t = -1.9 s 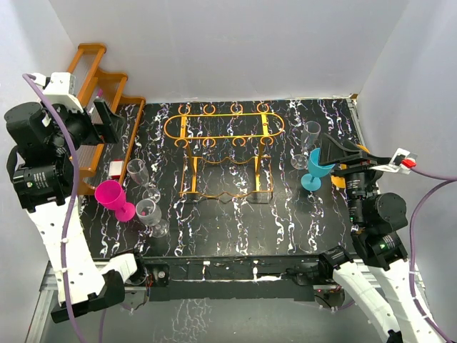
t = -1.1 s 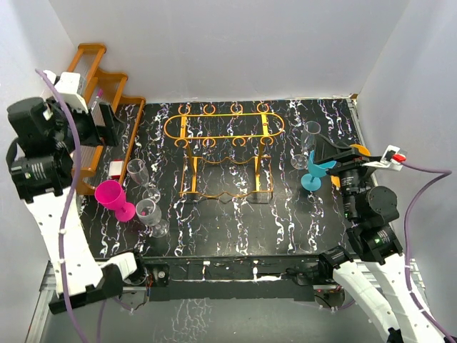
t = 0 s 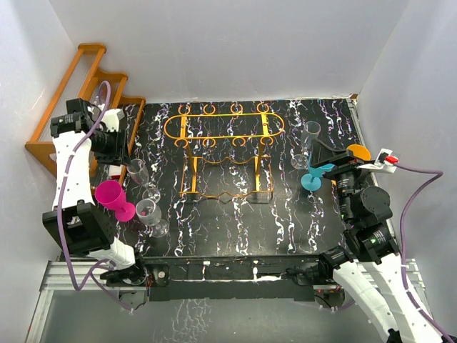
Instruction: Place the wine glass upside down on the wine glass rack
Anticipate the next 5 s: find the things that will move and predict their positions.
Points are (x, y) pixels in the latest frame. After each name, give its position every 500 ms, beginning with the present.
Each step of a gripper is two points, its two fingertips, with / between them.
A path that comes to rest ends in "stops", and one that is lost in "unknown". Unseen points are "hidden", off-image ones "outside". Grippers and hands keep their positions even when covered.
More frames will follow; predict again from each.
clear champagne flute: (144, 179) (150, 177) (122, 116) (130, 78) (138, 83) (141, 89) (147, 92) (150, 98) (152, 99) (151, 91) (303, 33)
robot's left gripper: (122, 164)/(131, 164) (135, 167)/(136, 167) (97, 101)/(99, 101) (107, 87)/(109, 88) (106, 109)/(108, 110) (107, 111)/(110, 112) (114, 112)/(116, 114) (116, 116)/(118, 118) (119, 118)/(121, 119) (113, 101)/(128, 111) (103, 82)/(140, 104)
robot's right gripper: (314, 139)/(335, 147) (314, 140)/(334, 148) (312, 136)/(333, 145) (295, 111)/(315, 109) (238, 91)/(240, 85) (197, 87)/(191, 75) (171, 89)/(164, 79) (163, 81)/(158, 74) (162, 81)/(159, 78) (157, 70)/(157, 69) (323, 9)/(325, 8)

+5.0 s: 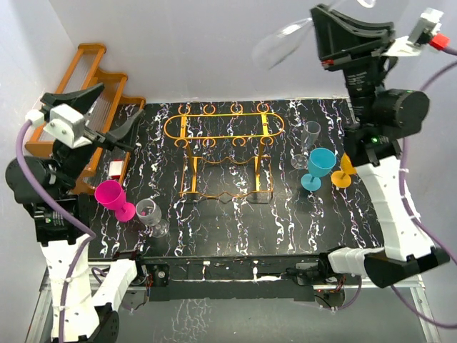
clear champagne flute: (303, 31) (310, 64) (298, 85) (282, 99) (272, 109) (263, 118) (261, 121) (261, 124) (261, 126) (259, 127) (257, 130)
robot's left gripper: (104, 83)/(142, 106) (98, 95)/(131, 104) (99, 122)/(131, 129) (95, 129)/(126, 135) (97, 133)/(128, 138) (101, 134)/(131, 139) (104, 136)/(133, 140) (105, 137)/(134, 141) (107, 137)/(135, 140) stops
robot's right gripper: (316, 6)/(317, 5) (314, 59)/(317, 58) (302, 73)/(304, 72) (275, 93)/(276, 92) (265, 100)/(266, 99) (263, 108)/(264, 106) (261, 110)/(262, 108) (261, 114)/(261, 112) (260, 115)/(260, 113) (258, 115)/(258, 113) (256, 117)/(256, 115)

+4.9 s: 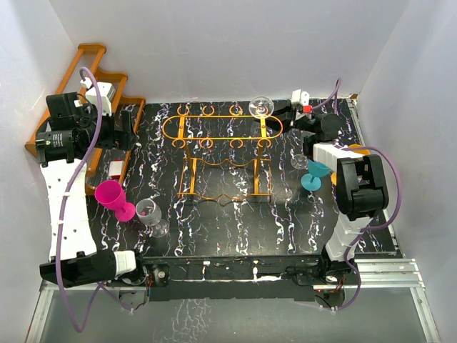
pink plastic wine glass: (115, 200) (115, 200) (115, 200) (115, 200) (115, 200) (114, 200) (113, 201) (113, 201) (121, 196) (99, 136) (91, 75)
robot's left gripper: (109, 135)/(136, 138) (99, 136)/(128, 138) (92, 172)/(120, 181) (83, 176)/(110, 181) (95, 181)/(117, 184) (100, 184)/(119, 186) (98, 180)/(117, 181) (93, 184)/(109, 184) (108, 189)/(108, 189) (77, 131)/(78, 131) (64, 76)/(64, 77)
robot's right gripper: (256, 117)/(256, 115) (259, 122)/(259, 120) (259, 128)/(262, 113) (269, 129)/(279, 104) (283, 119)/(304, 98) (307, 111)/(340, 93) (313, 106)/(347, 89) (311, 109)/(345, 91) (309, 108)/(342, 91) (311, 112)/(346, 92) (312, 92)/(328, 73)

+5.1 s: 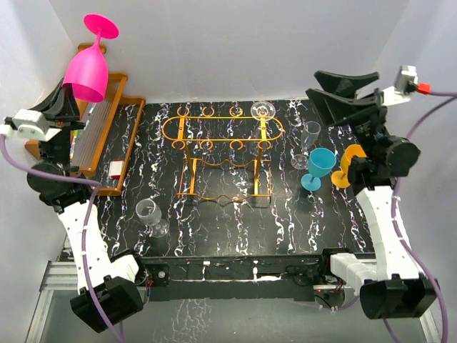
pink plastic wine glass: (91, 61) (108, 83) (126, 86) (170, 84) (171, 79) (169, 89) (174, 98) (174, 101) (177, 104) (176, 106) (200, 95)
robot's left gripper: (65, 78)/(66, 78) (72, 109)/(72, 109) (98, 97)/(98, 97) (152, 91)/(152, 92) (144, 86)/(145, 86) (140, 96)/(140, 96) (147, 102)/(147, 102) (148, 105)/(148, 105) (151, 108)/(151, 109) (152, 111)/(152, 111) (149, 94)/(164, 103)
robot's right gripper: (309, 88)/(316, 72) (192, 118)/(196, 96) (190, 105)/(200, 86) (193, 109)/(207, 95) (201, 101)/(211, 93) (191, 92)/(198, 86) (191, 89)/(193, 85) (192, 87)/(192, 86) (191, 88)/(191, 86) (191, 86)/(190, 85) (218, 73)/(219, 72)

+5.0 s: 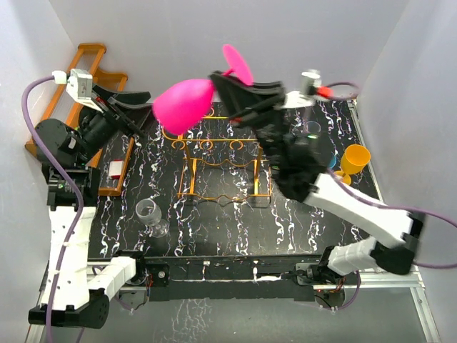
pink plastic wine glass: (199, 94) (275, 136) (261, 183) (265, 176) (262, 169) (259, 165) (261, 162) stops
clear wide wine glass: (151, 217) (151, 217) (151, 217) (151, 217) (151, 217) (151, 217) (151, 217) (151, 217) (151, 217) (161, 218) (152, 200)
robot's left gripper: (150, 93)/(163, 102) (122, 117)/(151, 127) (110, 140)/(139, 145) (114, 142)/(142, 146) (114, 142)/(141, 146) (114, 143)/(141, 147) (115, 145)/(142, 150) (114, 177)/(136, 185) (133, 195)/(144, 201) (144, 204)/(145, 205) (136, 195)/(137, 195)
robot's right gripper: (214, 73)/(215, 72) (260, 133)/(262, 131) (254, 175)/(256, 173) (263, 163)/(265, 162) (259, 156)/(262, 155) (260, 150)/(263, 150) (256, 151)/(263, 149) (248, 160)/(274, 152) (269, 169)/(291, 158) (273, 165)/(294, 153) (275, 162)/(296, 150)

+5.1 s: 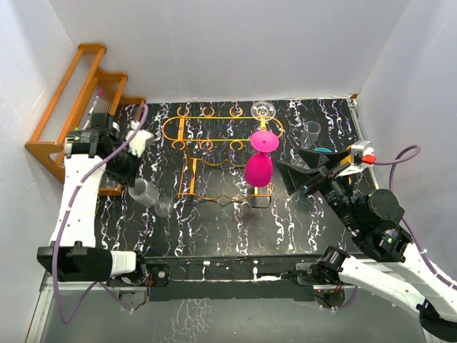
clear wide wine glass: (150, 197) (128, 122) (119, 108) (130, 135) (140, 196) (146, 215) (145, 204) (151, 205) (151, 210) (149, 214) (153, 215)
robot's left gripper: (133, 185)/(134, 186) (104, 120)/(105, 120) (87, 106)/(88, 106) (102, 125)/(103, 126) (129, 175)/(130, 175) (139, 192)/(139, 193) (137, 183)/(137, 184) (143, 189)/(143, 189) (144, 189)/(145, 190) (142, 195)/(145, 197) (142, 200)/(142, 200)
robot's right gripper: (275, 160)/(296, 149) (254, 138)/(276, 126) (183, 125)/(190, 121) (201, 112)/(203, 107) (220, 115)/(224, 108) (224, 120)/(231, 113) (220, 126)/(229, 119) (214, 144)/(227, 134) stops

